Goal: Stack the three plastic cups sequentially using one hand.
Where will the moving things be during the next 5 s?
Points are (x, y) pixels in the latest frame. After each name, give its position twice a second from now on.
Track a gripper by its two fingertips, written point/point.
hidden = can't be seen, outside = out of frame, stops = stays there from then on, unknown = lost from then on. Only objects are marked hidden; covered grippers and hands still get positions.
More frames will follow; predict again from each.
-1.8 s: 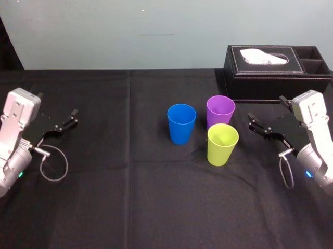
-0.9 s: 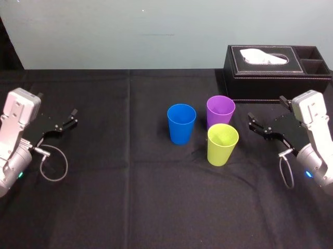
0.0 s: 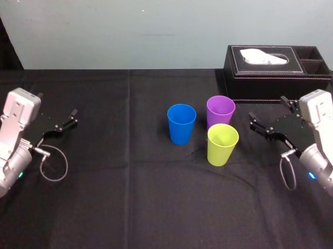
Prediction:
lime green plastic cup: (222, 144) (222, 144) (222, 144) (222, 144) (222, 144) (222, 144) (222, 144) (222, 144) (221, 144) (216, 129) (202, 104)
robot's right gripper: (251, 113)/(280, 99) (253, 139)/(281, 124) (245, 162)/(271, 144) (229, 164)/(254, 148) (219, 160)/(244, 144) (210, 155)/(235, 140) (208, 151)/(233, 136) (207, 150)/(232, 136) (209, 148)/(229, 137) (206, 136)/(224, 125) (192, 107)/(212, 94)

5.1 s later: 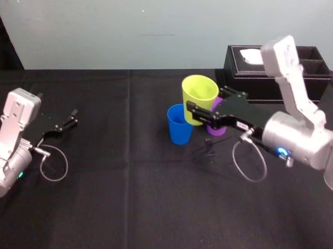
lime green plastic cup: (199, 99) (190, 95) (181, 90) (182, 96) (182, 102) (181, 114) (181, 120) stops
robot's right gripper: (188, 103)/(207, 90) (172, 95)/(192, 83) (171, 94)/(190, 82) (172, 100)/(191, 88) (172, 105)/(190, 93) (172, 107)/(192, 95) (169, 108)/(195, 93) (183, 99)/(209, 84) (212, 129)/(237, 114) (220, 135)/(246, 121) (217, 134)/(242, 123)

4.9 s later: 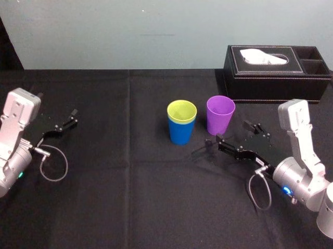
purple plastic cup: (220, 115) (220, 115) (220, 115) (220, 115) (219, 115) (218, 110) (216, 92) (206, 92) (196, 92) (189, 93) (186, 96)
robot's right gripper: (218, 135)/(244, 124) (210, 129)/(236, 119) (203, 118)/(228, 109) (201, 114)/(227, 106) (204, 114)/(224, 107) (205, 109)/(224, 103) (201, 87)/(221, 78) (188, 84)/(208, 74) (176, 91)/(195, 80) (173, 95)/(192, 85) (169, 97)/(188, 87)

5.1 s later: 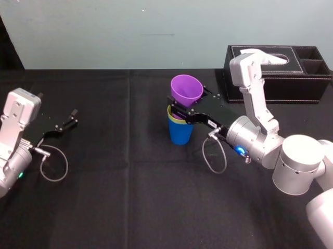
purple plastic cup: (185, 96) (184, 101) (183, 102) (183, 108) (182, 111) (182, 114) stops
robot's right gripper: (169, 98)/(188, 88) (168, 102)/(187, 92) (168, 103)/(186, 93) (166, 104)/(188, 92) (165, 105)/(190, 91) (197, 96)/(225, 87) (212, 105)/(241, 98) (208, 110)/(236, 102) stops

